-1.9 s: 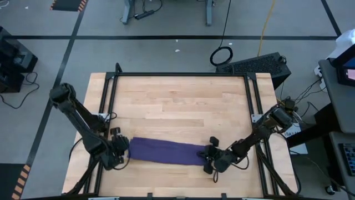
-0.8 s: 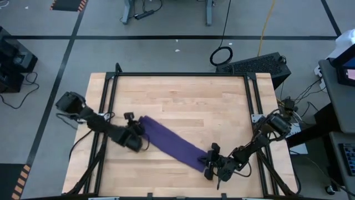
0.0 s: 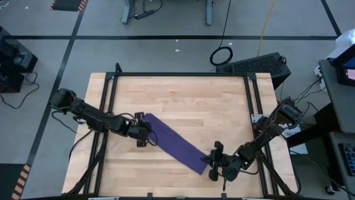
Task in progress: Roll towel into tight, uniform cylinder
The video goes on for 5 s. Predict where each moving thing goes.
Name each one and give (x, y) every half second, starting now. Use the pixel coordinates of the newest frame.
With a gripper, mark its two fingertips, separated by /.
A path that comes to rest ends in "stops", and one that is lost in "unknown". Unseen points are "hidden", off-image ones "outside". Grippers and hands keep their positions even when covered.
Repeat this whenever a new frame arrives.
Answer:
purple folded towel: (175, 143) (176, 142) (176, 142) (177, 141) (177, 141) (176, 137) stops
robot's left gripper: (150, 128)/(150, 129) (149, 133)/(149, 134) (149, 121)/(150, 122) (151, 122)/(151, 123) (158, 115)/(158, 116) (166, 105)/(167, 106) (159, 116)/(159, 117) (161, 115)/(161, 116) (166, 105)/(166, 106) (167, 118)/(167, 119) (163, 138)/(163, 139)
robot's right gripper: (201, 159)/(201, 159) (201, 162)/(201, 162) (195, 167)/(195, 167) (193, 164)/(193, 164) (192, 164)/(192, 164) (185, 163)/(185, 163) (183, 160)/(183, 160) (187, 160)/(187, 160) (182, 165)/(182, 165) (185, 163)/(185, 163) (177, 134)/(177, 134)

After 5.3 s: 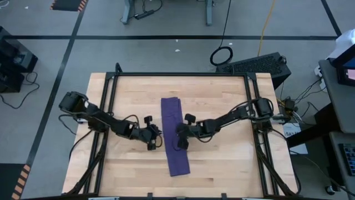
robot's left gripper: (162, 132)/(162, 133) (166, 117)/(166, 119) (170, 114)/(170, 115) (166, 132)/(167, 133) (168, 127)/(168, 129) (165, 150)/(165, 151) (165, 162)/(163, 173) (167, 169)/(162, 177) (168, 170)/(164, 174) (169, 170)/(165, 173) (167, 171)/(167, 172)
robot's right gripper: (177, 131)/(177, 131) (177, 135)/(177, 135) (177, 143)/(177, 143) (178, 156)/(178, 156) (177, 157)/(177, 157) (182, 171)/(182, 171) (180, 177)/(180, 171) (181, 179)/(180, 173) stops

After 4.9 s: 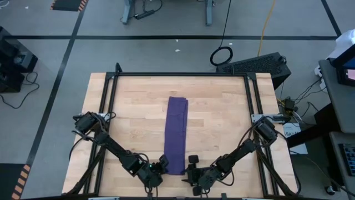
purple folded towel: (176, 136) (176, 136) (176, 135) (176, 135) (176, 134) (177, 132) (176, 129) stops
robot's left gripper: (167, 171)/(167, 172) (168, 174)/(167, 175) (170, 170)/(170, 170) (170, 169)/(170, 169) (170, 169)/(170, 169) (168, 163)/(168, 165) (166, 162)/(167, 172) (173, 158)/(174, 168) (174, 162)/(174, 163) stops
robot's right gripper: (181, 180)/(181, 173) (189, 178)/(187, 170) (186, 177)/(184, 169) (183, 175)/(181, 166) (182, 172)/(182, 170) (182, 165)/(182, 165) (179, 161)/(179, 161) (178, 161)/(178, 160) (178, 161)/(178, 160) (184, 170)/(183, 160) (180, 167)/(180, 160)

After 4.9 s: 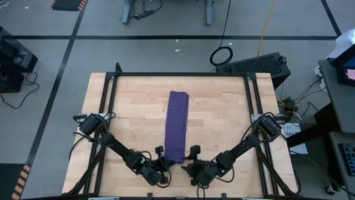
purple folded towel: (176, 128) (176, 128) (176, 128) (176, 127) (176, 126) (176, 126) (176, 136) (176, 139) stops
robot's left gripper: (175, 163)/(175, 163) (176, 163)/(176, 163) (175, 162)/(176, 163) (165, 165)/(165, 174) (167, 159)/(167, 167) (167, 160)/(167, 161) (166, 174)/(166, 175) (167, 174)/(167, 174) (166, 183)/(166, 183) (166, 176)/(166, 176) (167, 171)/(167, 172)
robot's right gripper: (181, 166)/(181, 158) (179, 164)/(179, 159) (180, 162)/(180, 161) (179, 159)/(179, 159) (178, 157)/(178, 157) (178, 157)/(178, 157) (181, 172)/(181, 172) (181, 175)/(181, 175) (183, 184)/(183, 184) (184, 180)/(184, 180) (189, 176)/(188, 172)

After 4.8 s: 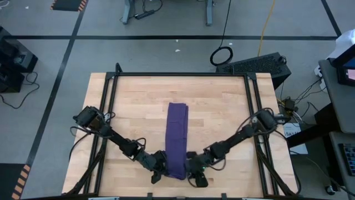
robot's left gripper: (166, 174)/(166, 174) (167, 170)/(167, 170) (168, 169)/(168, 170) (169, 170)/(169, 170) (166, 167)/(166, 173) (168, 169)/(166, 180) (170, 168)/(168, 175) (167, 168)/(167, 169) (167, 172)/(167, 173) stops
robot's right gripper: (188, 179)/(187, 176) (187, 187)/(185, 180) (184, 177)/(183, 170) (182, 172)/(182, 171) (181, 171)/(181, 171) (179, 170)/(179, 170) (179, 171)/(179, 171) (179, 171)/(179, 166) (185, 181)/(184, 173) (180, 177)/(179, 169) (179, 171)/(179, 167)

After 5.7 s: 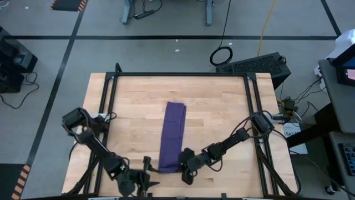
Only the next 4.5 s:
robot's left gripper: (162, 173)/(160, 183) (165, 167)/(164, 176) (165, 172)/(165, 172) (164, 174)/(164, 174) (166, 174)/(166, 174) (167, 172)/(167, 173) (160, 173)/(160, 181) (155, 167)/(155, 178) (160, 167)/(160, 176) (160, 170)/(159, 179)
robot's right gripper: (177, 171)/(177, 170) (177, 172)/(177, 171) (177, 171)/(177, 170) (179, 174)/(179, 168) (178, 180)/(177, 171) (176, 173)/(176, 169) stops

